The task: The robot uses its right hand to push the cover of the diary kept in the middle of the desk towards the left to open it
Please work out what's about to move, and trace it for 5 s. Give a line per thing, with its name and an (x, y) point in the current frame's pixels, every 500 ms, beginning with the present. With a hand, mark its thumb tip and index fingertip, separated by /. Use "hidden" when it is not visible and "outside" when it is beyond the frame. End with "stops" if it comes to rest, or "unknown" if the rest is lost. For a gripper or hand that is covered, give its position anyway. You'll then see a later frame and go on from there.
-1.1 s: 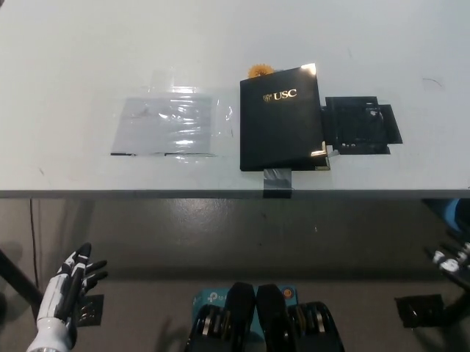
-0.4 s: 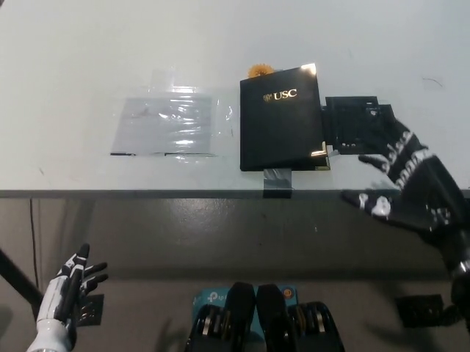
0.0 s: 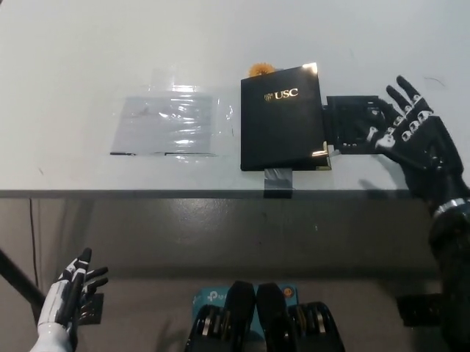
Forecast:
black USC diary: (283, 120) (283, 120) (281, 120) (275, 119) (267, 119) (264, 114) (247, 119) (242, 123) stops
left hand: (87, 250)/(86, 260) (88, 251)/(86, 260) (90, 250)/(87, 260) (92, 250)/(89, 260) (97, 250)/(94, 260) (102, 250)/(98, 260) (108, 251)/(112, 260) (120, 251)/(124, 259) (125, 252)/(124, 260) (119, 252)/(116, 262) (112, 255)/(109, 264)
right hand: (358, 123)/(399, 78) (337, 129)/(363, 111) (324, 126)/(350, 115) (295, 112)/(321, 105) (283, 115)/(313, 103) (246, 112)/(283, 89) (173, 132)/(212, 97) (174, 156)/(209, 111) (181, 150)/(217, 105) (211, 107)/(253, 64) (310, 58)/(350, 20)

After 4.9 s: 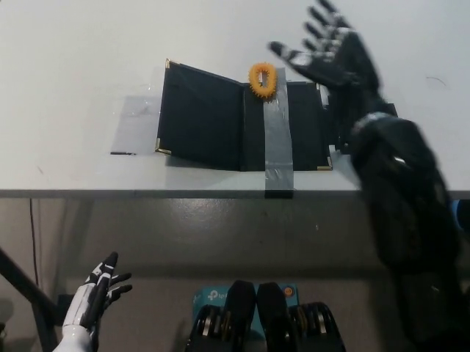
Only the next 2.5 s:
left hand: (114, 254)/(111, 263) (104, 259)/(101, 268) (95, 260)/(93, 270) (89, 258)/(93, 269) (87, 252)/(93, 262) (95, 250)/(95, 259)
right hand: (272, 46)/(320, 1) (461, 104)/(469, 95) outside outside outside outside

